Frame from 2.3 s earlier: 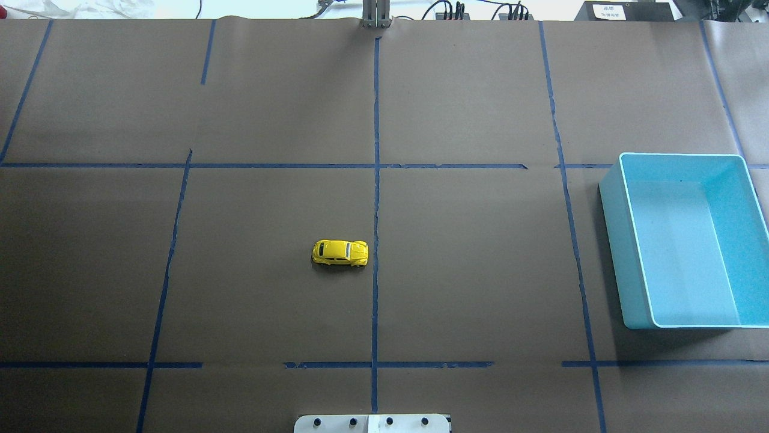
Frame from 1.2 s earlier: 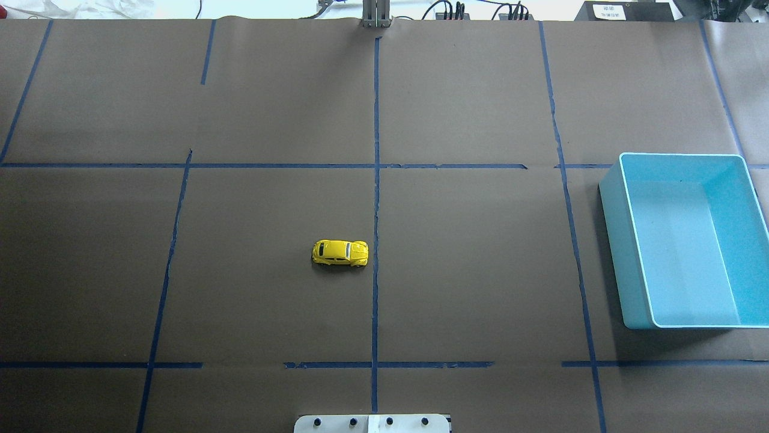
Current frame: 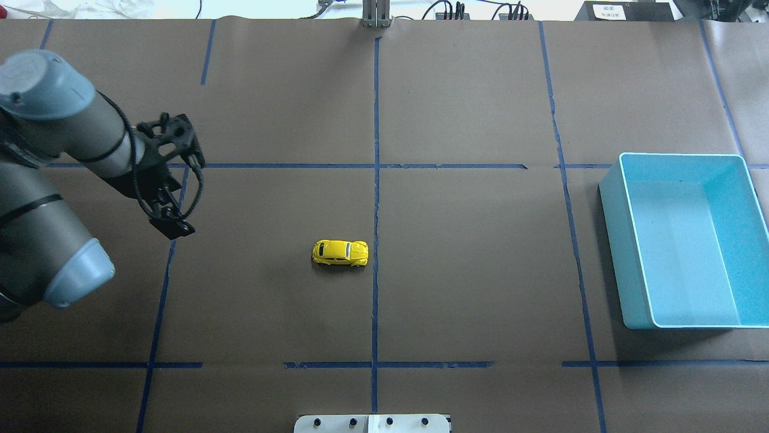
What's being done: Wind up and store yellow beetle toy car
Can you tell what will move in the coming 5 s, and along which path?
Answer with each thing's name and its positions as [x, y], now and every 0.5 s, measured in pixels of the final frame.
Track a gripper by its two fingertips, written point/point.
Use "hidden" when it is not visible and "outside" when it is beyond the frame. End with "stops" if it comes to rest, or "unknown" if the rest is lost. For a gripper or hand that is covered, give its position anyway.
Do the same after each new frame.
robot's left gripper: [179, 191]/[190, 231] [262, 184]/[262, 229] [309, 202]/[304, 245] [332, 233]/[324, 274] [336, 230]/[328, 272] [344, 236]/[337, 273] [348, 244]/[342, 274] [349, 248]/[345, 270] [355, 246]/[351, 267] [364, 247]/[360, 268] [357, 256]/[353, 277]

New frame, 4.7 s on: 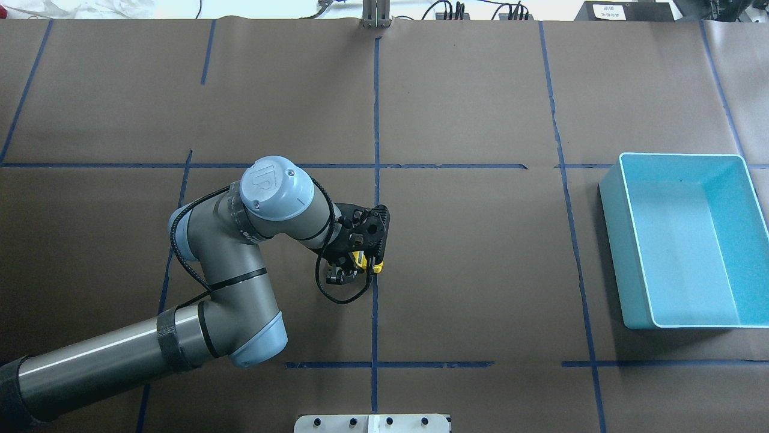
yellow beetle toy car: [356, 257] [347, 265] [332, 269] [318, 275] [307, 279] [301, 280] [296, 281] [302, 283] [308, 285] [339, 291] [417, 306]
robot's left gripper: [363, 250]/[359, 271] [355, 257]/[350, 278] [340, 262]/[335, 283] [325, 268]/[321, 289] [312, 273]/[307, 294] [307, 275]/[301, 296] [304, 274]/[298, 295] [298, 275]/[293, 296] [292, 269]/[285, 297] [282, 256]/[271, 300] [271, 254]/[260, 298]

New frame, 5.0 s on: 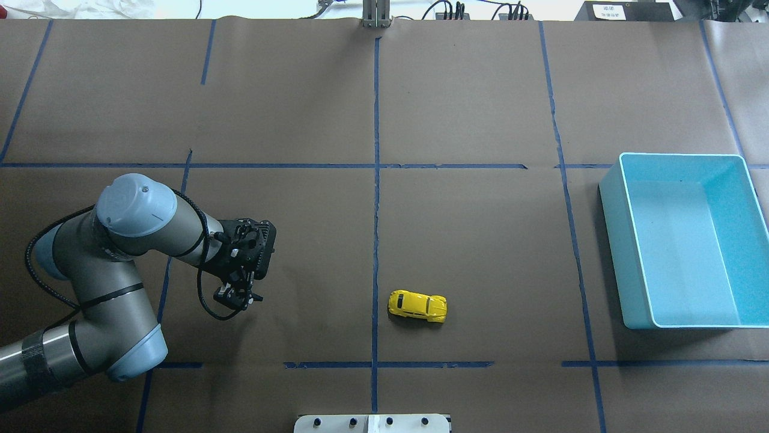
yellow beetle toy car: [417, 306] [428, 307] [440, 309] [447, 310] stops
robot's left gripper: [271, 254]/[260, 298] [264, 247]/[254, 292] [254, 248]/[244, 293] [238, 253]/[228, 298] [229, 249]/[221, 294] [179, 233]/[177, 277] [136, 205]/[142, 248] [88, 196]/[109, 232] [20, 185]/[55, 206] outside outside
robot's right gripper: outside outside outside outside outside [675, 201]/[700, 161] [583, 256]/[591, 206] [522, 321]/[522, 266] [497, 342]/[494, 288] [472, 334]/[471, 283] [463, 335]/[462, 286]

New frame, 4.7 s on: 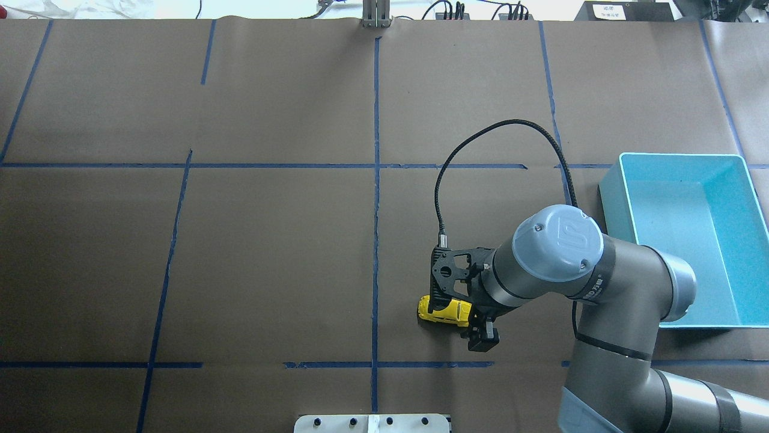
yellow beetle toy car: [447, 310] [447, 310] [447, 310] [447, 310] [446, 311] [446, 307] [491, 269] [558, 216] [680, 197] [696, 198] [681, 210]
robot's right gripper: [466, 334]/[465, 284] [463, 335]/[463, 286] [461, 330]/[462, 281] [447, 326]/[450, 279] [443, 330]/[445, 289] [439, 319]/[441, 293] [456, 293]/[459, 270] [554, 231]/[557, 207] [677, 210]/[673, 186] [702, 210]/[697, 188] [680, 218]/[676, 198]

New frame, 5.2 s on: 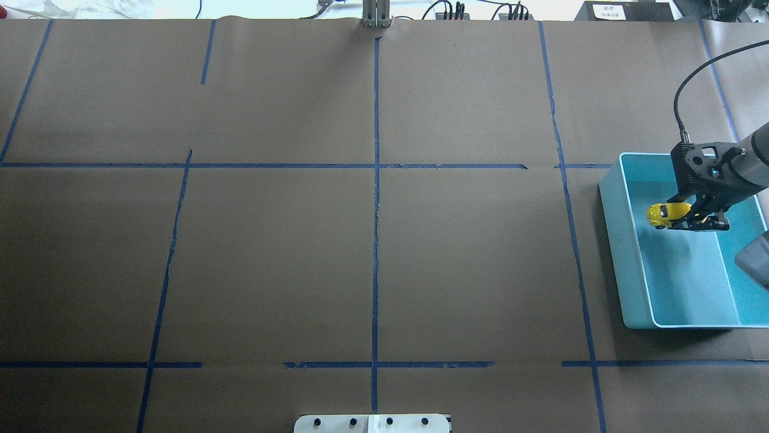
yellow beetle toy car: [674, 215] [665, 240] [667, 256] [667, 260] stops
robot's right gripper: [672, 226]/[668, 207] [660, 250]/[654, 230] [668, 265]/[661, 245] [671, 270]/[663, 247] [675, 277]/[659, 235] [700, 255]/[689, 210] outside outside outside outside outside

